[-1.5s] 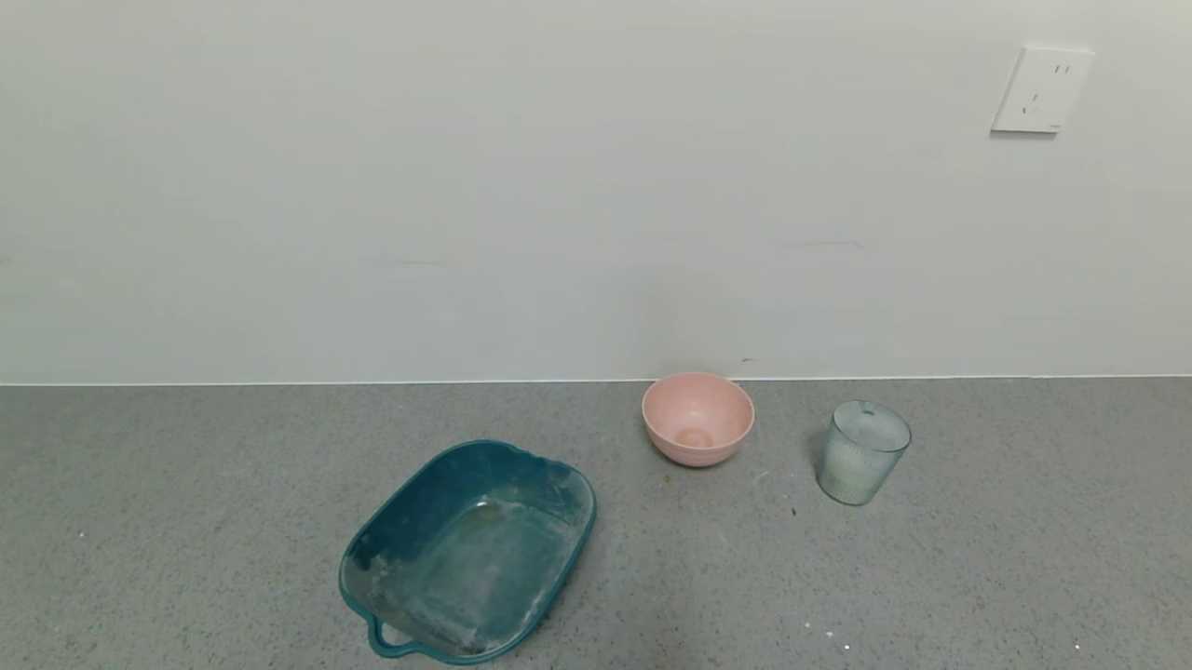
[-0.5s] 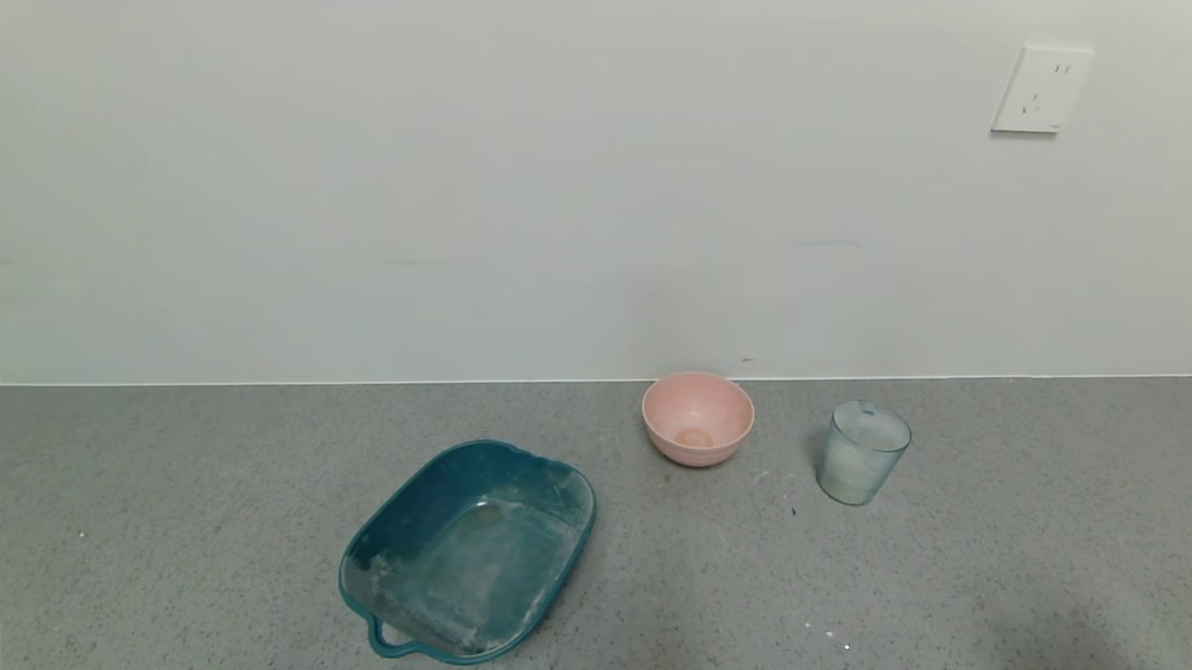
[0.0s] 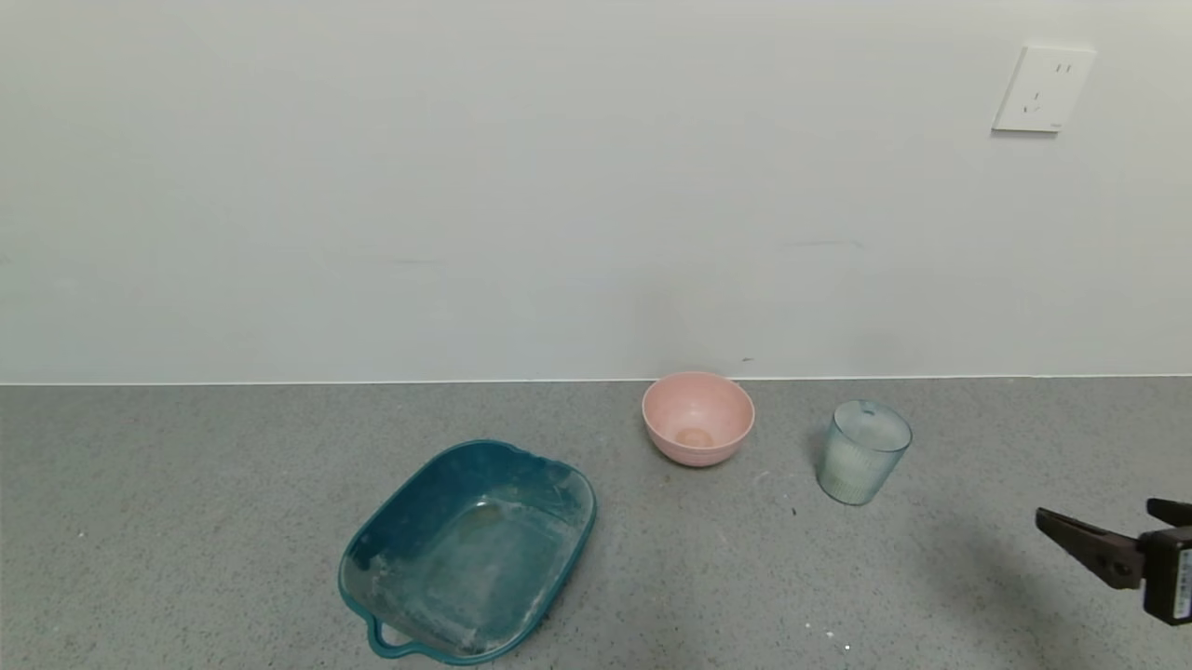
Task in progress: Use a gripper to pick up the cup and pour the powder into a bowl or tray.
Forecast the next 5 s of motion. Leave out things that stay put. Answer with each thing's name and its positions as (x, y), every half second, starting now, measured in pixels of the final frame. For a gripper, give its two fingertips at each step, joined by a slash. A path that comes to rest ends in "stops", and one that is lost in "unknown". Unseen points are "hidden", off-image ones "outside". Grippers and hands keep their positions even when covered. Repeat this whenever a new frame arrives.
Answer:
translucent blue-tinted cup: (862, 452) (862, 452) (862, 452) (862, 452) (862, 452) (862, 452) (859, 447) (857, 443) (857, 440) (857, 437) (850, 415)
robot's right gripper: (1043, 518)/(1151, 507) (925, 515)/(1013, 504) (867, 499)/(943, 490) (840, 485)/(910, 475) (828, 470)/(897, 461) (822, 463)/(889, 455) (816, 457)/(882, 449) (809, 453)/(875, 444) (817, 452)/(868, 445) (820, 450)/(872, 443) (833, 430)/(886, 416)

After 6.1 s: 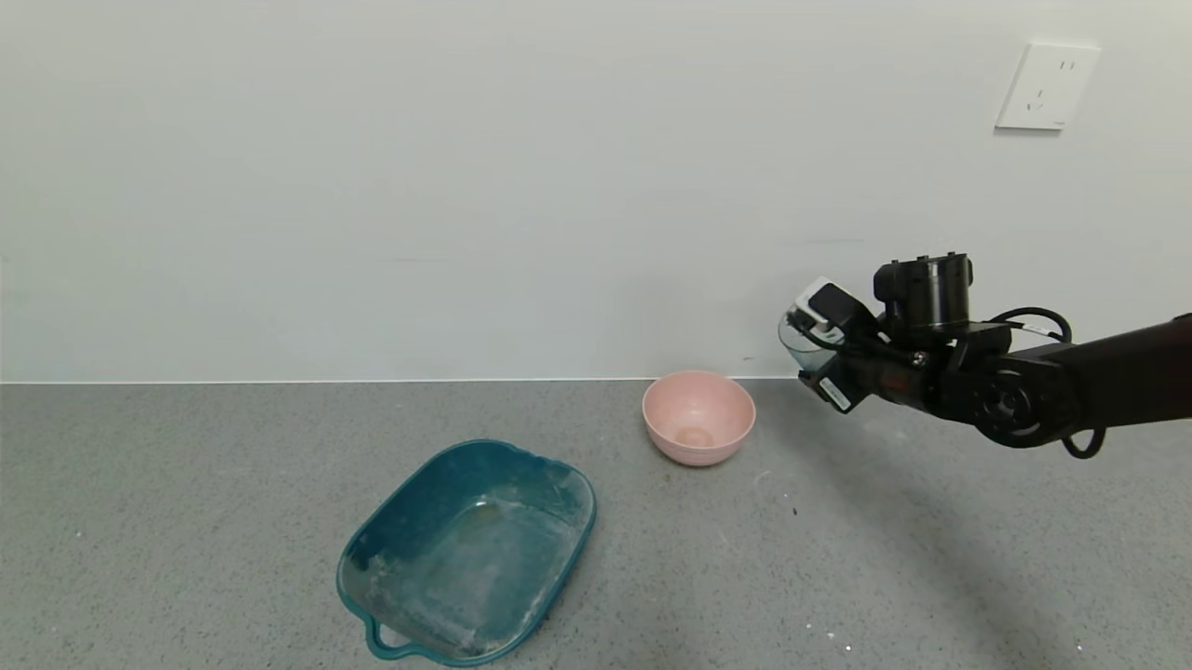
translucent blue-tinted cup: (827, 350) (804, 354) (782, 358) (762, 360) (755, 355) (749, 356) (744, 361) stops
robot's right gripper: (808, 370)/(853, 331) (793, 387)/(831, 342) (779, 390)/(808, 341) (773, 389)/(790, 336) (774, 381)/(778, 326) (771, 373)/(766, 318) stops

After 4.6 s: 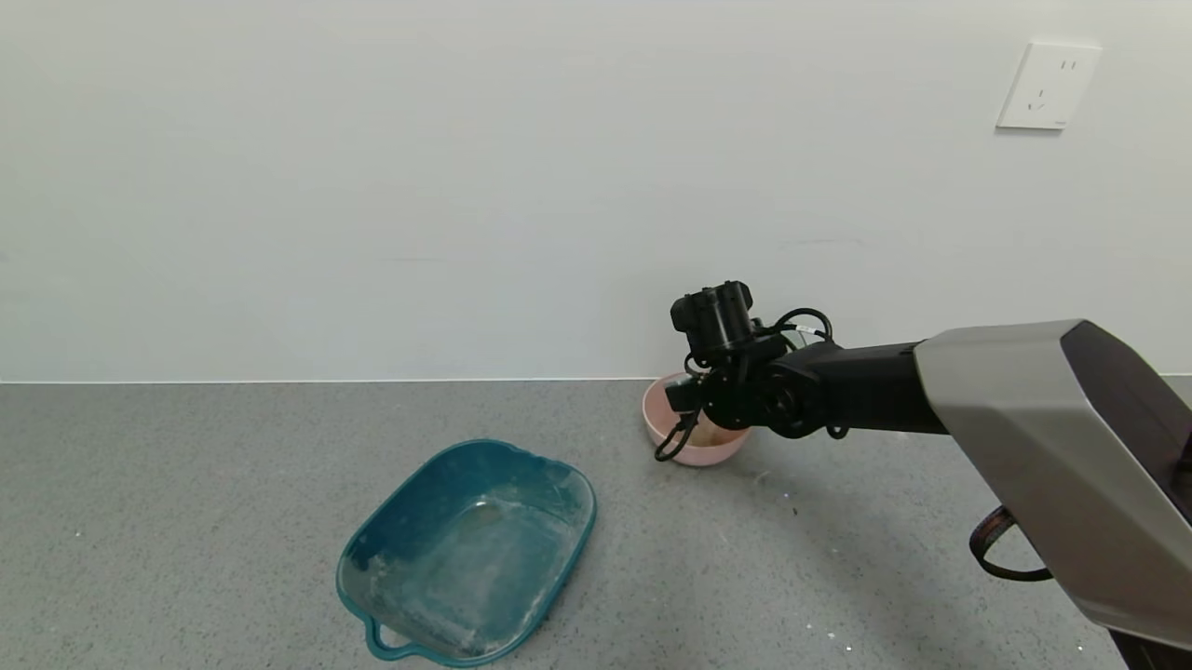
translucent blue-tinted cup: (734, 370) (736, 361) (734, 363) (754, 370) (827, 388) (857, 395) (881, 400) (868, 419) (854, 438) (845, 452) (844, 454)
robot's right gripper: (773, 379)/(754, 326) (773, 376)/(761, 321) (763, 387)/(768, 330) (766, 397)/(796, 345) (804, 406)/(861, 372) (837, 413)/(904, 400) (839, 411)/(903, 404) (825, 427)/(885, 424) (816, 446)/(872, 445) (811, 457)/(866, 455) (804, 460)/(869, 458)

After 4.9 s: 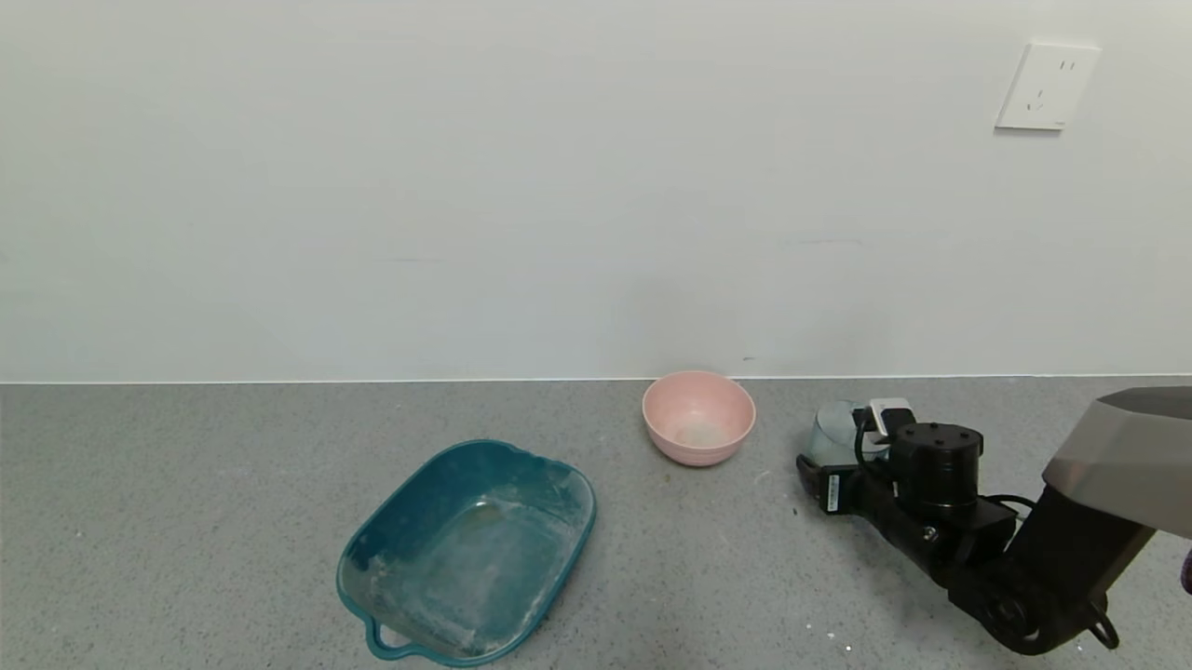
robot's right gripper: (804, 459)/(868, 457) (807, 480)/(875, 472) (841, 496)/(916, 483) (932, 492)/(1023, 471) (1119, 543)/outside outside outside outside (1113, 616)/outside outside outside

